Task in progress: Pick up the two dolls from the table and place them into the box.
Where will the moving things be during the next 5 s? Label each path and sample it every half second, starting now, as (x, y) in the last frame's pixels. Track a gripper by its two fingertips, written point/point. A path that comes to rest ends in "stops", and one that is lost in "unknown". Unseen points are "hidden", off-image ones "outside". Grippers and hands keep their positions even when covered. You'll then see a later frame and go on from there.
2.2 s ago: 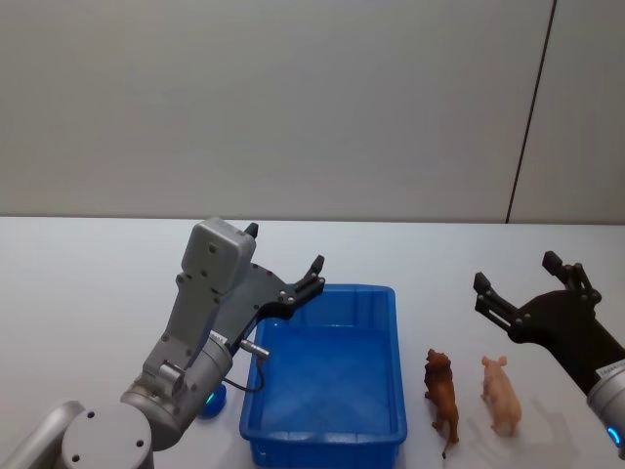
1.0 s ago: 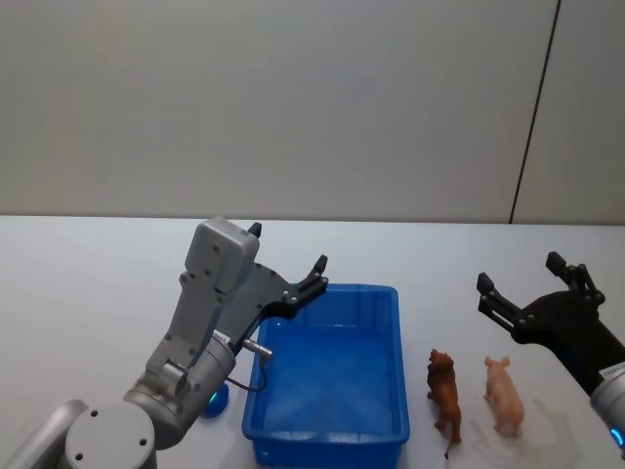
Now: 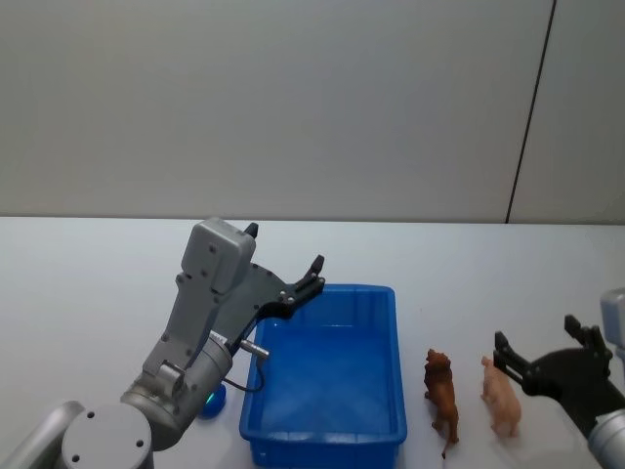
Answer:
pink toy pig: (501, 395) (501, 395) (501, 395) (501, 394) (498, 381) (485, 338) (433, 315) (372, 380) (337, 420) stops
right gripper: (499, 335)/(569, 319) (493, 375)/(561, 358) (486, 393)/(545, 378) (484, 398)/(525, 387) (485, 387)/(514, 378) (473, 349)/(503, 337) (424, 329)/(451, 314) (358, 348)/(396, 323) (329, 357)/(377, 325) (355, 349)/(412, 316) (406, 355)/(468, 329)

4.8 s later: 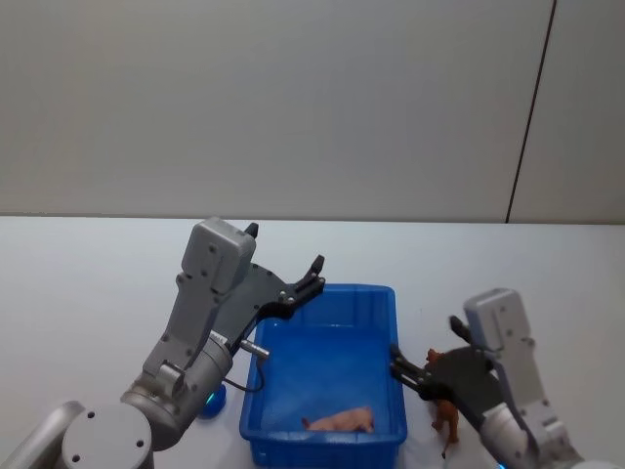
brown toy lion: (441, 394) (441, 394) (441, 394) (441, 394) (442, 393) (449, 373) (440, 327) (380, 313) (315, 369) (312, 374) (309, 379)
right gripper: (394, 349)/(454, 320) (425, 365)/(489, 342) (421, 396)/(484, 373) (414, 409)/(472, 389) (425, 403)/(461, 392) (436, 383)/(465, 375) (430, 340)/(457, 329) (373, 335)/(398, 319) (313, 351)/(355, 326) (359, 340)/(414, 318) (404, 329)/(472, 310)

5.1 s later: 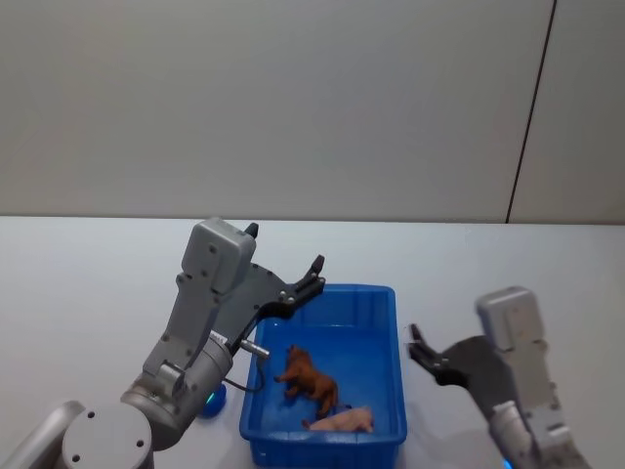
left gripper: (254, 226)/(320, 258) (254, 226)/(320, 258) (231, 234)/(299, 265) (192, 263)/(260, 286) (169, 300)/(235, 319) (159, 335)/(224, 352) (163, 341)/(225, 360) (166, 348)/(227, 367) (170, 354)/(228, 375) (179, 356)/(231, 374) (198, 361)/(227, 370)
right gripper: (413, 327)/(483, 309) (456, 329)/(530, 314) (473, 332)/(547, 319) (477, 332)/(551, 319) stops

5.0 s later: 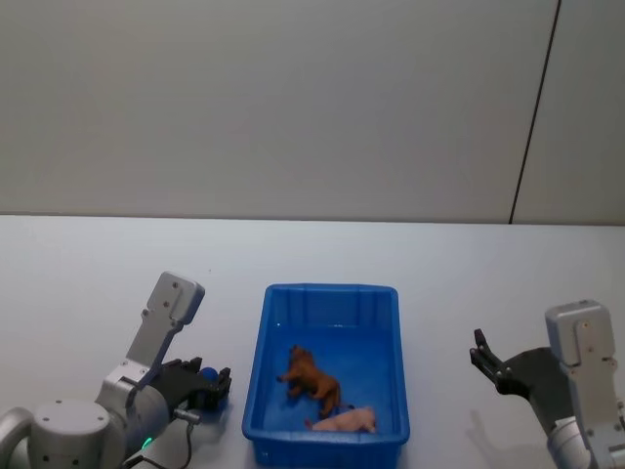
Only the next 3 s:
small blue rounded toy: (210, 393) (211, 394) (212, 372) (241, 326) (271, 279) (335, 333) (368, 354)
left gripper: (198, 361)/(227, 370) (204, 369)/(223, 375) (208, 350)/(224, 356) (236, 301)/(252, 310) (264, 253)/(280, 264) (303, 238)/(335, 265) (327, 236)/(372, 278)

